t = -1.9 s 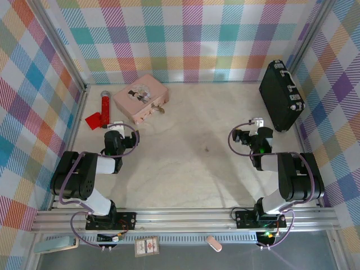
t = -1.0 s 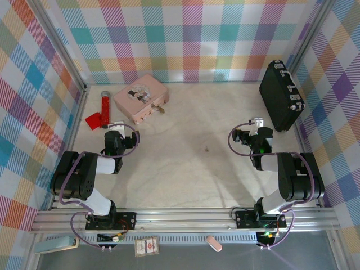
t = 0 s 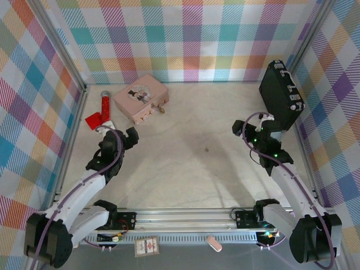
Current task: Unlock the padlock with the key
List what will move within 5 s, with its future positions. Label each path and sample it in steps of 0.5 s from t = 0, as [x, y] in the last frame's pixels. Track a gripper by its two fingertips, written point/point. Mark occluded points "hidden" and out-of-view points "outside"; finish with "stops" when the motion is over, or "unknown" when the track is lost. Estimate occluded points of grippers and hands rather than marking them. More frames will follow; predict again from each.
small metal key: [206, 150] hidden hidden hidden hidden hidden [174, 146] [165, 147] [160, 148] hidden hidden
robot's left gripper: [111, 138]/[130, 130] [137, 150]/[154, 146] [138, 145]/[155, 142] [136, 145]/[153, 141] [135, 145]/[153, 142] [135, 145]/[153, 142] [132, 143]/[150, 140] [134, 143]/[149, 140] [144, 145]/[155, 144] [151, 146]/[157, 145] [152, 145]/[156, 144]
robot's right gripper: [237, 123]/[254, 130] [217, 147]/[231, 153] [204, 147]/[214, 151] [202, 148]/[209, 151] [205, 150]/[208, 151] [205, 151]/[206, 151] [186, 148]/[186, 148] [167, 151]/[167, 151] [163, 150]/[163, 150] stops

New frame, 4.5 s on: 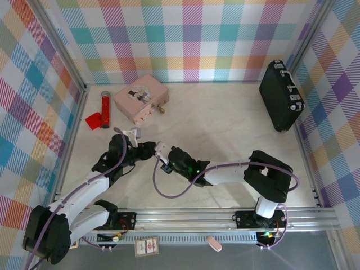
small metal key: hidden hidden hidden hidden hidden [153, 147] [158, 145] stops
robot's left gripper: [151, 146]/[157, 145] [152, 145]/[156, 144] [153, 144]/[156, 144] [154, 144]/[155, 144] [152, 143]/[152, 143] [151, 142]/[151, 142] [156, 140]/[156, 140] [159, 140]/[159, 140] [161, 142]/[161, 142] stops
robot's right gripper: [160, 153]/[160, 152] [160, 151]/[160, 150] [159, 152]/[159, 151] [158, 151]/[159, 151] [158, 152]/[162, 147] [172, 144]/[183, 137] [169, 148]/[176, 144] [166, 149]/[169, 145] [162, 147]/[164, 144] [162, 148]/[163, 146] [162, 148]/[162, 147]

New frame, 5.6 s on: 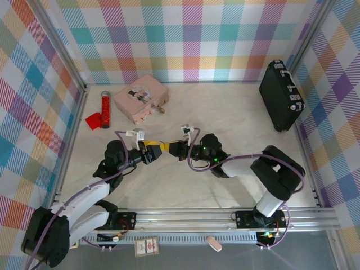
small metal key: [163, 143] [189, 134] [204, 142] [209, 143] [211, 143] [210, 144] stops
pink case with cartoon picture: [141, 98] [141, 98] [141, 98] [141, 98] [141, 98] [141, 99] [142, 102] [146, 114] [157, 128] [161, 134] [161, 134]
brass padlock: [160, 110] [160, 110] [160, 110] hidden hidden hidden hidden hidden hidden [170, 161] [170, 160]
robot's left gripper: [158, 143]/[163, 145] [146, 136]/[157, 134] [152, 128]/[162, 122] [156, 117]/[164, 109] [157, 114]/[161, 108] [157, 110]/[159, 108] [157, 113]/[157, 112] [163, 134]/[164, 134] [171, 150]/[172, 150] [157, 153]/[168, 153] [161, 163]/[171, 163]
robot's right gripper: [166, 145]/[166, 144] [191, 136]/[191, 136] [207, 145]/[208, 145] [210, 144]/[210, 144] [211, 144]/[211, 144] [210, 145]/[210, 145] stops

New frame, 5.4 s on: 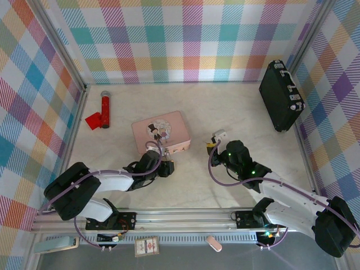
small metal key: [207, 143] [205, 145] [198, 159] [194, 161] [190, 161] [188, 159] stops
pink case with cartoon picture: [161, 134] [161, 134] [163, 133] [163, 130] [162, 128] [162, 127] [161, 127] [156, 126] [149, 127] [150, 128] [153, 130]
brass padlock: [169, 159] [169, 157] [172, 153] [174, 150] [175, 148] [175, 148] [175, 147] [169, 147] [162, 148] [162, 149] [166, 150]
robot's left gripper: [165, 164]/[173, 165] [170, 161]/[173, 161] [176, 159]/[177, 159] [180, 154]/[181, 154] [180, 152]/[181, 151] [180, 152]/[181, 151] [180, 151]/[181, 150] [176, 149]/[177, 148] [164, 151]/[165, 150] [168, 154]/[170, 153] [170, 154]/[171, 153]
robot's right gripper: [208, 145]/[208, 145] [206, 148]/[206, 148] [199, 162]/[200, 162] [196, 165]/[196, 165] [189, 163]/[189, 163] [189, 160]/[189, 160] stops

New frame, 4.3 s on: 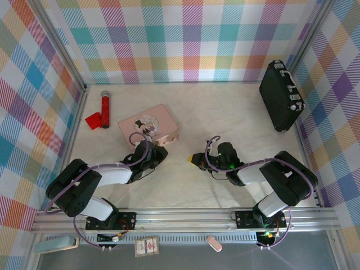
small metal key: [188, 158] [187, 158] [186, 159] [185, 159] [184, 160] [183, 160] [182, 160] [179, 160] stops
brass padlock: [161, 149] [164, 150] [166, 150] [167, 150] [167, 149] [167, 149] [167, 149] [169, 149] stops
robot's left gripper: [165, 152]/[166, 151] [170, 153]/[171, 153] [171, 154]/[172, 153] [171, 153]/[172, 152] [172, 153]/[173, 152] stops
robot's right gripper: [189, 159]/[189, 160] [189, 160]/[189, 160] [189, 160]/[189, 161] [186, 161]/[186, 161] [186, 161]/[186, 161] [184, 162]/[185, 162] [184, 162]/[184, 162] [179, 161]/[179, 161] stops

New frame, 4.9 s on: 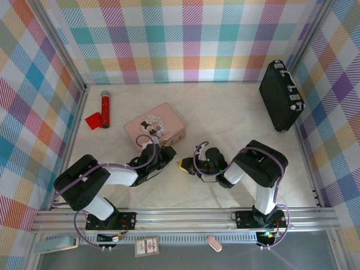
small metal key: [177, 162] [177, 160] [178, 158] [178, 157] [178, 156] [178, 156] [179, 154] [181, 153] [182, 154] [181, 156] [178, 158]
robot's right gripper: [179, 164]/[179, 164] [179, 162]/[179, 162] [179, 161]/[179, 161] [180, 159]/[180, 160] [179, 159]/[179, 160] [179, 158]/[179, 158] [180, 155]/[180, 155] [181, 155]/[181, 155] [183, 155]/[183, 156] [184, 153]/[187, 158] [174, 173]/[179, 166]

